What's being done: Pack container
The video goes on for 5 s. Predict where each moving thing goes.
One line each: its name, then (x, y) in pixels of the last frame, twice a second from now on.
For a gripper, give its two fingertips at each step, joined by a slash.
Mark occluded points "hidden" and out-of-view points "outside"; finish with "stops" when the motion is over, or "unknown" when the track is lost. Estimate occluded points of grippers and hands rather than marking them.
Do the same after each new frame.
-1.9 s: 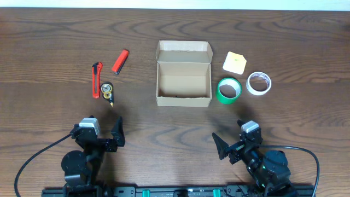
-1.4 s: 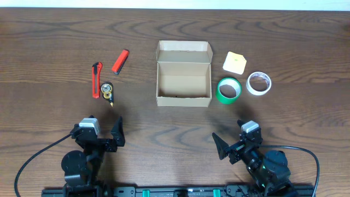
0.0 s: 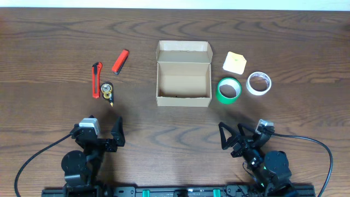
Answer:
green tape roll: (229, 90) (229, 90) (229, 91) (229, 91) (227, 92) (219, 46) (177, 61) (172, 75) (174, 79) stops
robot's right gripper: (221, 124)/(238, 124) (221, 114)/(244, 115) (228, 85)/(254, 86) (226, 88)/(249, 87) (238, 88)/(238, 88) (228, 38)/(229, 38) (178, 62)/(179, 62) (185, 70)/(185, 70) (183, 71)/(184, 71) (177, 74)/(187, 73) (195, 81)/(209, 81)

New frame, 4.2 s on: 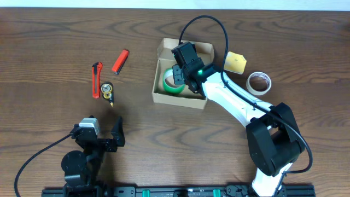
robot's right gripper: (179, 71)/(187, 70) (180, 80)/(190, 79) (201, 83)/(217, 84) (203, 87)/(209, 88) (208, 84)/(209, 85) (205, 84)/(215, 84) (203, 67)/(232, 62) (249, 59)/(279, 60) (261, 69)/(286, 74) (260, 76)/(279, 79) (260, 81)/(273, 82)

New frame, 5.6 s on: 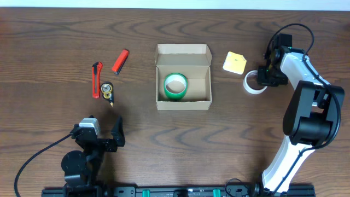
white tape roll: (255, 82) (238, 60) (208, 57) (177, 75) (174, 81) stops
robot's right gripper: (266, 84)/(266, 84) (266, 69)/(266, 69) (202, 57)/(202, 57) (188, 73)/(188, 73) (186, 81)/(186, 81) (180, 80)/(189, 80) (177, 81)/(192, 80) (223, 45)/(250, 52) (228, 51)/(252, 59) (227, 54)/(249, 63) (225, 59)/(246, 68)

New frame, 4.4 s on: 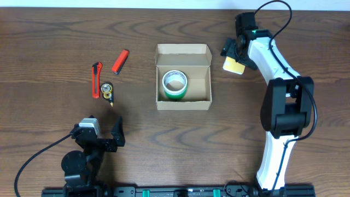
yellow sticky note pad: (235, 63) (234, 63) (234, 63) (234, 57) (227, 44) (185, 65) (174, 71) (172, 76) (173, 79) stops
robot's right gripper: (228, 53)/(250, 63) (225, 59)/(246, 68) (226, 60)/(243, 67) (226, 54)/(243, 59) (216, 42)/(234, 45) (168, 68)/(187, 67) (165, 71)/(183, 72) (162, 76)/(179, 77) (164, 78)/(182, 79) (163, 78)/(184, 80) (161, 78)/(187, 80)

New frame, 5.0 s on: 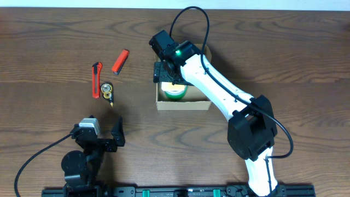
robot's left gripper: (94, 116)/(120, 117) (94, 116)/(120, 117) (94, 116)/(120, 117) (100, 114)/(124, 117) (79, 118)/(108, 114) (64, 88)/(97, 82) (67, 56)/(98, 51) (89, 35)/(115, 36) (104, 55)/(128, 59) (111, 63)/(130, 67) (114, 63)/(128, 66)
robot's right gripper: (161, 78)/(187, 80) (171, 77)/(200, 75) (202, 95)/(232, 86) (220, 122)/(251, 109) (227, 127)/(258, 113) stops

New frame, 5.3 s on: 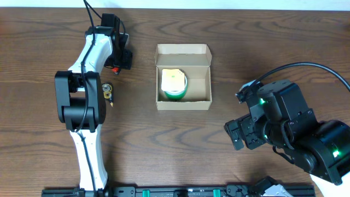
red stapler: (120, 61) (120, 62) (131, 59) (147, 55) (175, 61) (196, 73) (204, 84) (205, 87) (206, 90) stops
robot's left gripper: (114, 64)/(128, 66) (118, 66)/(125, 67) (118, 64)/(122, 65) (134, 51)/(138, 51) (183, 68)/(188, 69) (194, 78)/(198, 78) (201, 89)/(205, 90) (200, 89)/(205, 90) (196, 88)/(210, 88) (162, 70)/(178, 70) (66, 73)/(87, 61)

